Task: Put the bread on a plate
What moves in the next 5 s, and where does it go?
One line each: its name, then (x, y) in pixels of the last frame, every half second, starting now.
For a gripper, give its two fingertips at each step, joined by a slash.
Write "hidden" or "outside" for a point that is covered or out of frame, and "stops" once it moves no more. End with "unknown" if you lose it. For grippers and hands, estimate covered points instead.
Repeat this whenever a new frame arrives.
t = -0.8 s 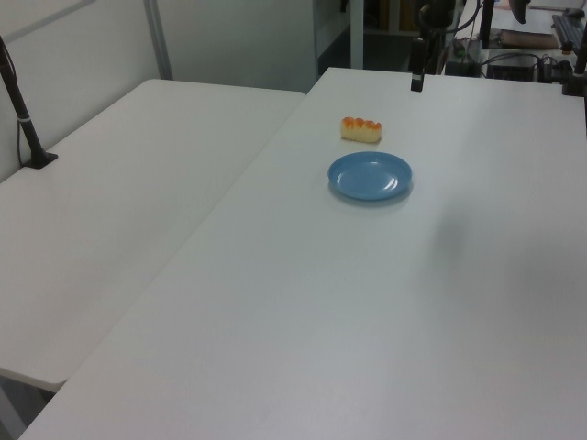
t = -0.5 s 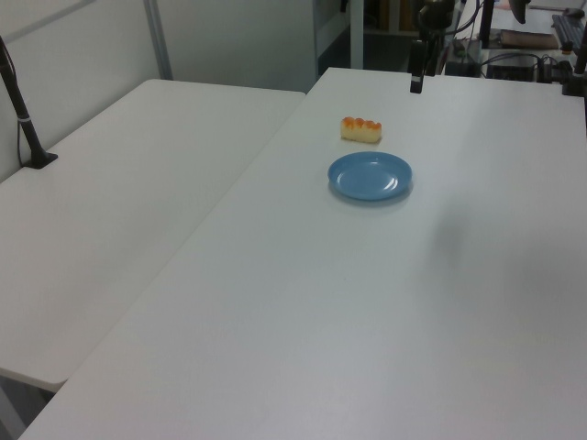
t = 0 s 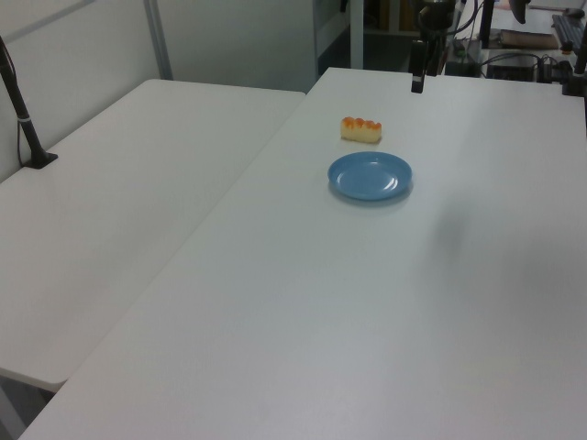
yellow bread with orange top: (361, 130) (361, 130) (361, 130) (361, 130) (361, 130) (361, 130) (361, 129) (359, 126) (357, 112) (359, 137) (366, 163)
gripper: (431, 76)/(417, 92) (434, 73)/(419, 89) (420, 67)/(405, 83) (397, 92)/(380, 109) (387, 100)/(369, 117) (384, 98)/(368, 117) (380, 115)/(364, 134) (372, 123)/(362, 133) (367, 108)/(360, 115) (370, 131)/(364, 139) (378, 159)/(372, 169)

